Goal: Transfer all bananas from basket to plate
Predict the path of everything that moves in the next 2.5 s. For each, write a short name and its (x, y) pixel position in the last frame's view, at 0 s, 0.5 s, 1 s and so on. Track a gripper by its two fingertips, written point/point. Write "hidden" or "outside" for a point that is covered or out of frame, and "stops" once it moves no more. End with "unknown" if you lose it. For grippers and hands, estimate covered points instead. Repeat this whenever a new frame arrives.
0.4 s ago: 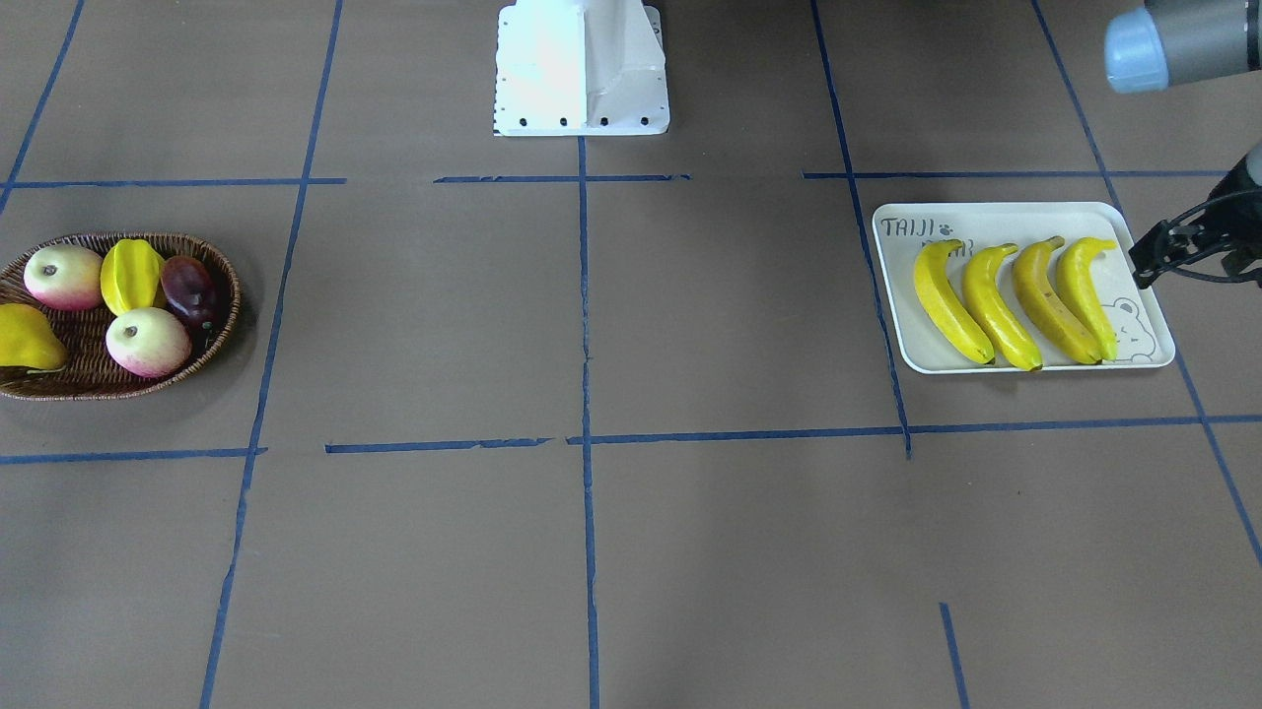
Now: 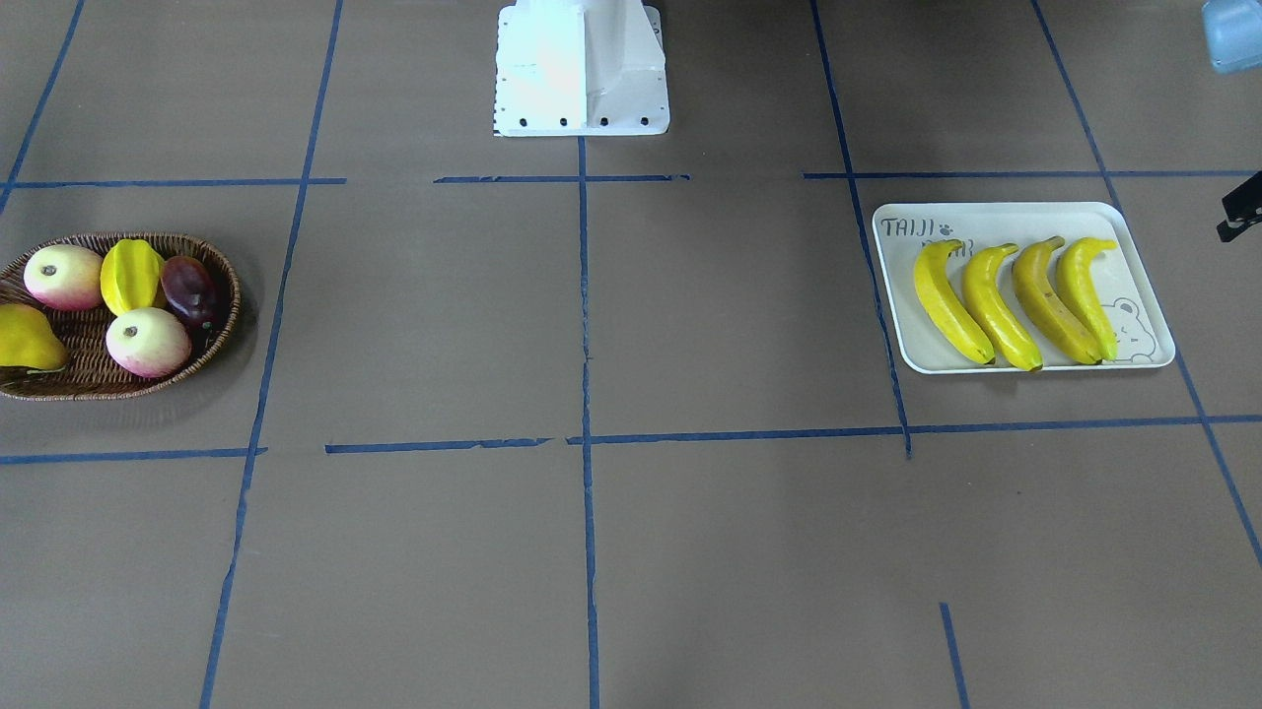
robot's left gripper: outside/(1222, 237) outside outside stops

